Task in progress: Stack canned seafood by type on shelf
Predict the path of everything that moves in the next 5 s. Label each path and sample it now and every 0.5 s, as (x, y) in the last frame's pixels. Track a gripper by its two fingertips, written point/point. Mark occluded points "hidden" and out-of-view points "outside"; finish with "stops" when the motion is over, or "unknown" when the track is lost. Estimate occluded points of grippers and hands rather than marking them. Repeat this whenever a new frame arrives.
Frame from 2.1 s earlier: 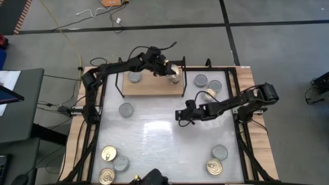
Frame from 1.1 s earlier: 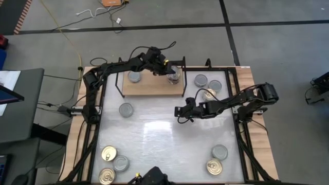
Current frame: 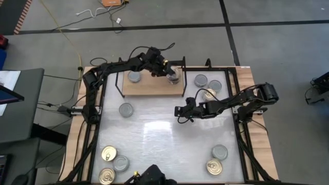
robot's left gripper: (169, 75)/(174, 73) (168, 75)/(174, 74) (168, 77)/(173, 75) (165, 77)/(170, 76) (155, 80)/(160, 82) (147, 97)/(152, 102) (143, 117)/(145, 126) (139, 129)/(138, 140) (133, 130)/(131, 140) (130, 127)/(127, 137) (129, 126)/(126, 137)
robot's right gripper: (177, 112)/(178, 112) (177, 110)/(178, 111) (177, 110)/(179, 110) (177, 111)/(179, 111) (177, 118)/(179, 118) (177, 122)/(179, 122) (174, 122)/(175, 121) (170, 122)/(171, 121) (167, 118)/(167, 118) (152, 129)/(152, 129) (133, 120)/(133, 120)

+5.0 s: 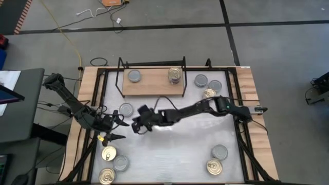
silver can: (126, 110) (126, 110) hidden hidden hidden (164, 140) stops
robot's left gripper: (129, 126)/(126, 137) (123, 124)/(119, 134) (123, 124)/(119, 134) (126, 123)/(123, 133) (131, 125)/(130, 134) (136, 121)/(136, 131) (139, 116)/(139, 125) (139, 116)/(140, 124) (146, 123)/(147, 132) stops
robot's right gripper: (133, 120)/(133, 120) (127, 109)/(127, 108) (141, 117)/(141, 117) (161, 134)/(161, 134) (164, 142)/(164, 142) (178, 144)/(178, 144) (181, 130)/(182, 130) (178, 127)/(179, 126) (178, 131)/(180, 130) (173, 135)/(177, 134) (169, 137)/(172, 135)

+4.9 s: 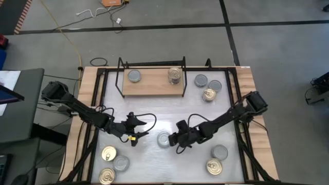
robot's left gripper: (147, 124)/(149, 133) (147, 124)/(149, 133) (147, 123)/(149, 132) (147, 123)/(149, 132) (146, 125)/(149, 132) (146, 126)/(149, 131) (144, 139)/(148, 139) (154, 146)/(158, 145) (156, 144)/(160, 143) (157, 142)/(162, 141) (159, 142)/(164, 141)

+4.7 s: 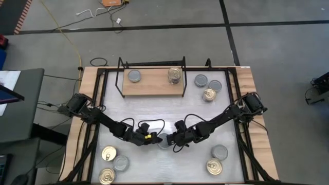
silver can: (164, 141) (165, 141) (165, 141) (165, 141) (164, 136) (159, 116) (150, 86) (146, 74) (140, 71) (136, 72) (138, 74)
robot's left gripper: (157, 141)/(162, 140) (161, 144)/(166, 143) (161, 143)/(165, 143) (161, 144)/(164, 144) (162, 139)/(165, 140) (157, 119)/(159, 120) (149, 88)/(152, 88) (146, 77)/(148, 76) (142, 69)/(146, 70) (134, 74)/(138, 73) (135, 73)/(139, 72)
robot's right gripper: (171, 138)/(171, 138) (171, 138)/(171, 138) (171, 138)/(171, 138) (171, 138)/(172, 138) (183, 132)/(187, 130) (185, 132)/(189, 129) (183, 128)/(187, 126) (182, 122)/(185, 120) (182, 120)/(185, 118) stops

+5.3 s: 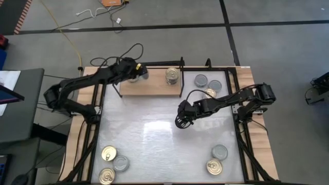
silver can: (141, 73) (147, 92) (149, 106) (148, 114) (145, 117) (144, 118) (150, 115) (156, 111) (161, 108) (162, 108) (164, 109)
robot's left gripper: (140, 71)/(143, 70) (145, 84)/(148, 83) (146, 106)/(148, 106) (147, 111)/(148, 111) (143, 113)/(145, 113) (143, 114)/(145, 114) (143, 114)/(145, 114) (139, 110)/(143, 111) (128, 88)/(132, 92) (104, 73)/(114, 73) (108, 77)/(116, 77)
robot's right gripper: (180, 119)/(183, 116) (193, 120)/(196, 118) (181, 118)/(182, 117) (160, 121)/(162, 120) (149, 120)/(152, 119) (146, 119)/(148, 118) (146, 120)/(148, 119) (150, 117)/(152, 116) (165, 109)/(168, 107) (167, 110)/(170, 108) (167, 110)/(171, 108)

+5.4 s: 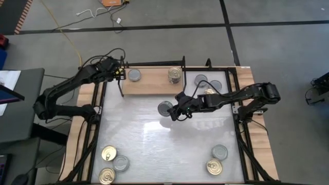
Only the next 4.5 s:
silver can: (166, 109) (161, 106) (157, 103) (148, 91) (139, 77) (136, 72) (135, 72) stops
robot's left gripper: (115, 76)/(121, 76) (110, 78)/(117, 78) (113, 84)/(118, 83) (127, 102)/(131, 105) (127, 116)/(129, 120) (127, 113)/(129, 117) stops
robot's right gripper: (168, 110)/(171, 108) (168, 111)/(171, 109) (165, 106)/(168, 104) (150, 91)/(153, 89) (137, 76)/(141, 76) (136, 72)/(140, 72) (133, 71)/(138, 71) (133, 69)/(137, 70) (135, 71)/(139, 72) (137, 71)/(141, 70)

